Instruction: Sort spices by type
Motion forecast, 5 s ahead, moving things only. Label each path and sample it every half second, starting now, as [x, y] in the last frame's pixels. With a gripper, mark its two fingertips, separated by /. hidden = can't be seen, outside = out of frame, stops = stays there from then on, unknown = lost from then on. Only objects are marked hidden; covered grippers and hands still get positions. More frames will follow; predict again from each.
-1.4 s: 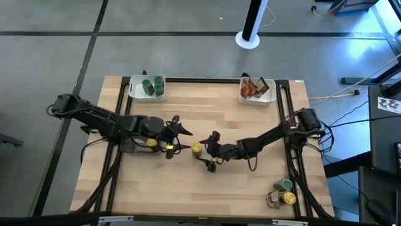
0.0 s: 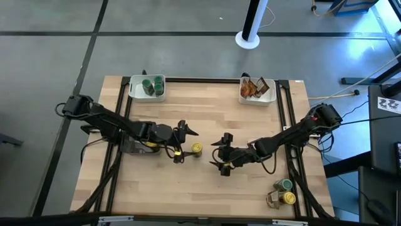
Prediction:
yellow-lidded spice jar: [197, 150] [197, 150] [197, 150] [197, 150] [196, 150] [193, 149] [183, 143] [161, 128] [150, 125] [143, 126] [141, 126]
robot's left gripper: [199, 136]/[197, 153] [201, 141]/[200, 157] [201, 140]/[200, 157] [203, 143]/[201, 159] [201, 144]/[200, 156] [200, 145]/[199, 154] [187, 137]/[187, 146] [162, 119]/[165, 127] [151, 118]/[153, 127] [144, 121]/[146, 129] [140, 119]/[144, 126]

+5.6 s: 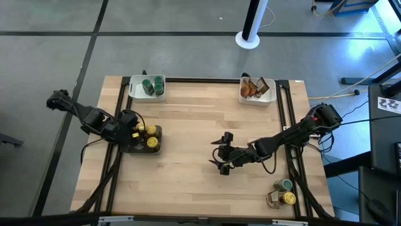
robot's left gripper: [143, 124]/[147, 130] [144, 127]/[148, 134] [145, 126]/[149, 133] [145, 127]/[150, 135] [144, 124]/[149, 135] [158, 130]/[158, 144] [174, 136]/[175, 151] [180, 128]/[183, 142] stops
robot's right gripper: [209, 160]/[212, 144] [209, 160]/[211, 144] [209, 160]/[211, 144] [209, 160]/[211, 144] [209, 160]/[211, 144] [209, 162]/[211, 146] [223, 167]/[224, 149] [248, 171]/[255, 154] [267, 178]/[276, 163] [287, 184]/[298, 170] [284, 191]/[295, 178]

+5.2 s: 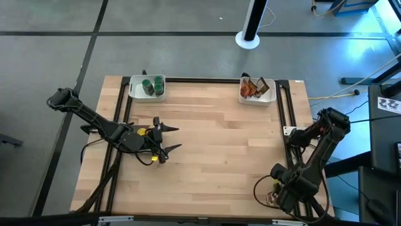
green-lidded spice jar: hidden hidden hidden hidden hidden [215, 146] [210, 146] [204, 146] hidden hidden hidden
robot's left gripper: [179, 129]/[182, 144] [179, 129]/[182, 143] [179, 129]/[182, 143] [179, 129]/[182, 143] [179, 130]/[181, 144] [191, 134]/[192, 140] [199, 139]/[199, 139] [200, 143]/[200, 144] [200, 143]/[200, 143] [194, 142]/[194, 142] [194, 143]/[194, 145]
robot's right gripper: [283, 190]/[294, 176] [281, 191]/[291, 178] [282, 189]/[290, 178] [279, 184]/[284, 176] [253, 165]/[257, 157] [226, 152]/[228, 143] [214, 150]/[216, 142] [208, 147]/[210, 138] [203, 146]/[205, 137] [200, 148]/[202, 139] [202, 150]/[204, 136]

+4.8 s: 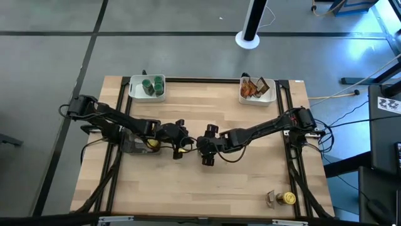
green-lidded spice jar: hidden [202, 146] [202, 146] [202, 146] [202, 146] [193, 131] [184, 116] [174, 101] [148, 86] [144, 87] [145, 86]
robot's left gripper: [194, 143]/[194, 143] [199, 139]/[198, 148] [204, 135]/[204, 148] [206, 139]/[205, 152] [207, 140]/[207, 151] [207, 139]/[207, 147] [202, 126]/[203, 134] [176, 93]/[182, 100] [152, 78]/[160, 82] [145, 80]/[152, 82] [144, 81]/[152, 82]
robot's right gripper: [200, 150]/[202, 138] [213, 152]/[216, 136] [225, 153]/[232, 138] [224, 154]/[231, 140] [223, 153]/[230, 139] [222, 152]/[229, 138] [221, 146]/[228, 132] [214, 127]/[222, 113] [214, 114]/[224, 103] stops

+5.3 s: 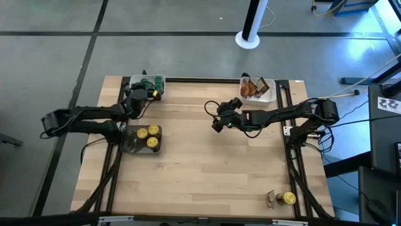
robot's left gripper: [145, 83]/[152, 84] [147, 86]/[154, 87] [146, 86]/[153, 87] [146, 85]/[155, 87] [146, 79]/[157, 82] [167, 89]/[173, 97] [178, 106]/[180, 118] [176, 113]/[177, 126] [175, 119]/[174, 132] [174, 115]/[173, 129] [172, 111]/[172, 125]
robot's right gripper: [213, 114]/[222, 103] [213, 114]/[222, 103] [213, 114]/[222, 103] [213, 114]/[222, 103] [213, 114]/[222, 103] [213, 114]/[222, 103] [209, 117]/[218, 106] [209, 146]/[213, 130] [236, 177]/[242, 161] [258, 192]/[271, 181] [266, 202]/[281, 195]

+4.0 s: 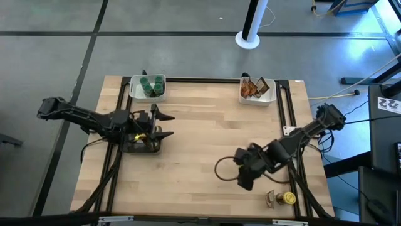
brown spice packet: [271, 200] hidden hidden hidden hidden hidden hidden [265, 156] [258, 121] hidden hidden
robot's left gripper: [175, 119]/[174, 132] [174, 115]/[173, 129] [172, 111]/[172, 125] stops
robot's right gripper: [236, 177]/[242, 161] [258, 192]/[271, 181] [266, 202]/[281, 195] [264, 205]/[279, 197] [261, 204]/[277, 198] [268, 202]/[274, 199] [268, 193]/[269, 192] [258, 168]/[258, 168] [247, 136]/[248, 136] [252, 106]/[253, 105] [262, 90]/[263, 89]

